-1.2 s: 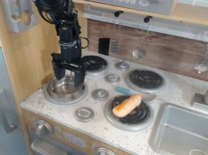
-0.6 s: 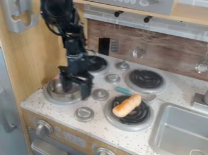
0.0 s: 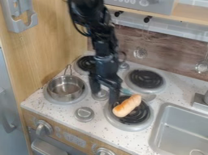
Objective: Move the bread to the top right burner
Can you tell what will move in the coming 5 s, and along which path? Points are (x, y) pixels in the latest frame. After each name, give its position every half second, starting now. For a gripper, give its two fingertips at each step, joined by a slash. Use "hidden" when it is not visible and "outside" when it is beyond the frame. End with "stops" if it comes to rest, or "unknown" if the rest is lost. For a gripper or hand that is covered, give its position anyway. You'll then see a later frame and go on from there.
toy bread loaf: (127, 105) (127, 106) (128, 106) (131, 107) (133, 107) (133, 107) (133, 106) (137, 107) (139, 107) (133, 106) (133, 94)
black robot gripper: (95, 95)/(112, 104) (109, 110)/(125, 121) (112, 116)/(124, 124) (117, 118)/(127, 120) (115, 107)/(126, 108) (114, 98)/(126, 104) (126, 96)/(148, 104) (127, 106)/(149, 111) (129, 109)/(149, 116) (125, 107)/(143, 114) (126, 96)/(141, 102)

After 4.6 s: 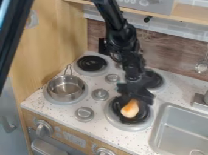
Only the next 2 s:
toy bread loaf: (132, 105) (133, 91) (135, 83) (135, 84) (136, 85)
black robot gripper: (124, 107)/(142, 114) (126, 93)/(141, 99) (128, 85)/(141, 90) (129, 86)/(143, 91) (127, 85)/(144, 91)

